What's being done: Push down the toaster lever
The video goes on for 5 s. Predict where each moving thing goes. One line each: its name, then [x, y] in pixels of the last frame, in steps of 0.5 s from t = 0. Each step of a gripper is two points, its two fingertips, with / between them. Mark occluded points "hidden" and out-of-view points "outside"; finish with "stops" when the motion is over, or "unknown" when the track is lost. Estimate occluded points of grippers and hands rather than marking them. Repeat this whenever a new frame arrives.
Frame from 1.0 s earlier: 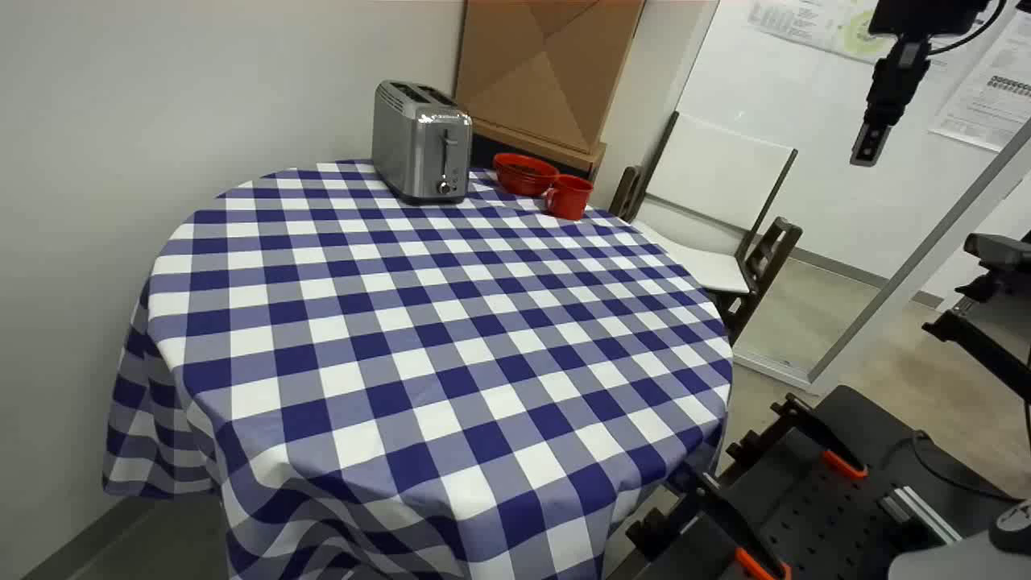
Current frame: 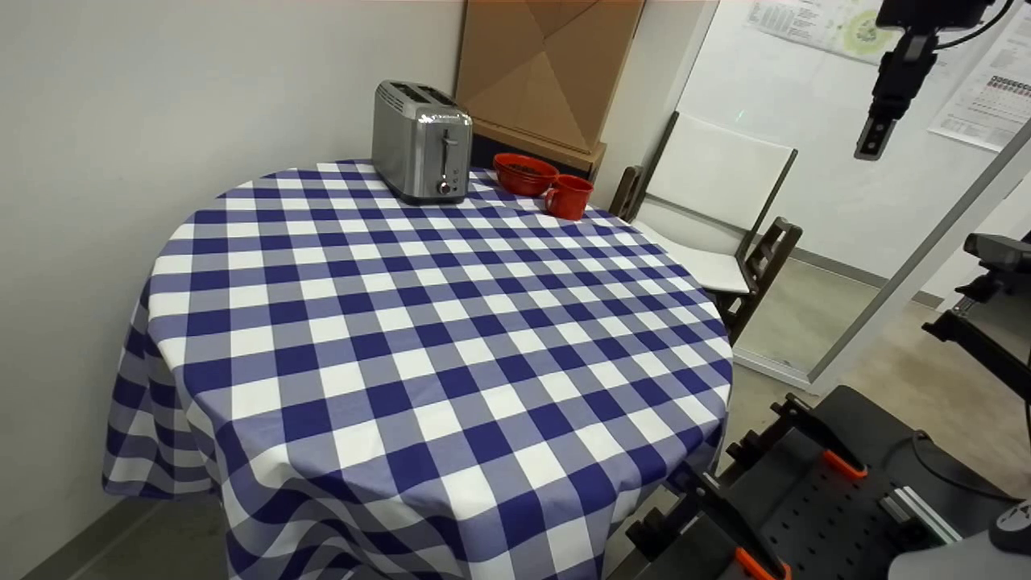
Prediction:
gripper: [865, 147]/[863, 159] [908, 86]/[898, 92] [912, 63]/[899, 67] [912, 63]/[899, 67] [906, 60]/[893, 65] [817, 29]/[795, 38] [701, 52]/[674, 58] [622, 75]/[594, 80] [586, 80]/[555, 83] [545, 94]/[512, 95] [504, 105]/[471, 110]

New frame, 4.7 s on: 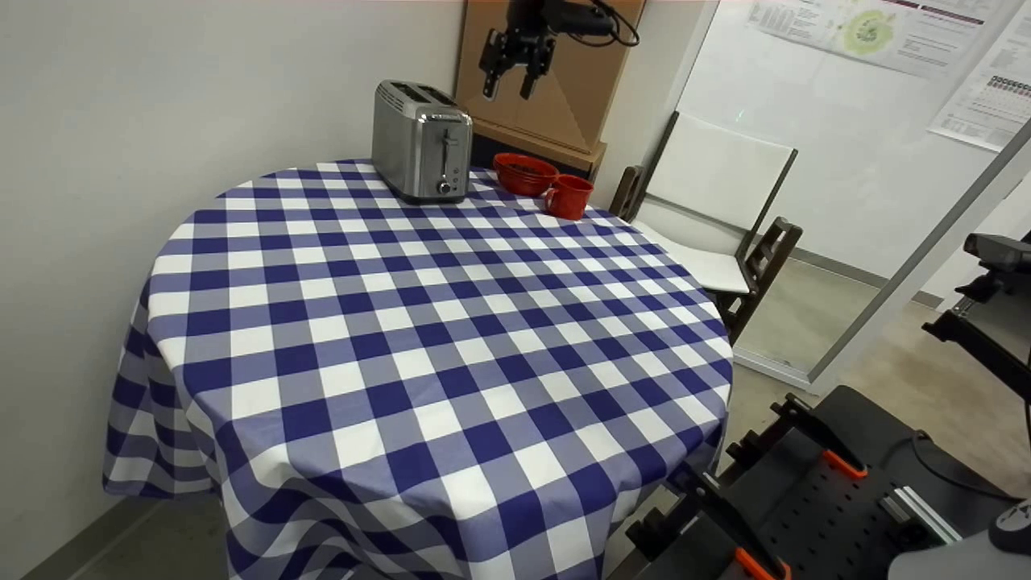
toaster lever: [451, 139] [451, 139] [451, 139] [451, 139] [451, 139] [450, 155] [448, 174] stops
gripper: [524, 97]/[491, 100] [493, 117]/[460, 124] [480, 135]/[462, 138] [467, 127]/[466, 127] [455, 136]/[455, 137] [452, 154]/[452, 154] [453, 175]/[453, 175] [462, 179]/[456, 180] [508, 156]/[487, 157] [566, 158]/[538, 160] [585, 145]/[554, 154]

